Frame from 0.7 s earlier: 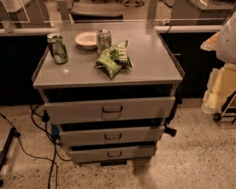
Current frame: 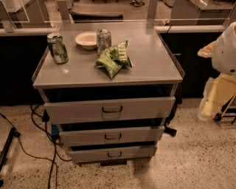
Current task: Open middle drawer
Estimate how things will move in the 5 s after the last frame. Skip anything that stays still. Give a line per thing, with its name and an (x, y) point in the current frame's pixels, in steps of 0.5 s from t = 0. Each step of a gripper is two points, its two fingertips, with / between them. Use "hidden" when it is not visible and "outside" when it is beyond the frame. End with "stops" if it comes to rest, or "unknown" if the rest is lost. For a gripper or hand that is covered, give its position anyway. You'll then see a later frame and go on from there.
robot gripper: (198, 54)/(203, 119) (187, 73)/(192, 132) (177, 93)/(181, 145) (169, 106)/(173, 154) (166, 112)/(170, 159) (161, 118)/(164, 164) (156, 123)/(160, 166) (152, 126)/(157, 168) (152, 128)/(158, 170) (147, 130)/(154, 169) (143, 127)/(149, 165)

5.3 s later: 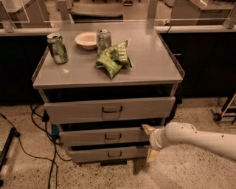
gray drawer with metal handle: (112, 135) (112, 135) (112, 135) (112, 135) (112, 135) (112, 136) (112, 137) (112, 140) (112, 142) (113, 147) (113, 151)
robot gripper: (142, 125)/(148, 162) (142, 123)/(147, 159) (143, 121)/(147, 156) (142, 121)/(145, 154) (142, 122)/(146, 155) (143, 123)/(147, 157) (143, 125)/(147, 159) (145, 130)/(150, 163) (147, 135)/(153, 168) (149, 141)/(158, 174) (154, 148)/(165, 181)

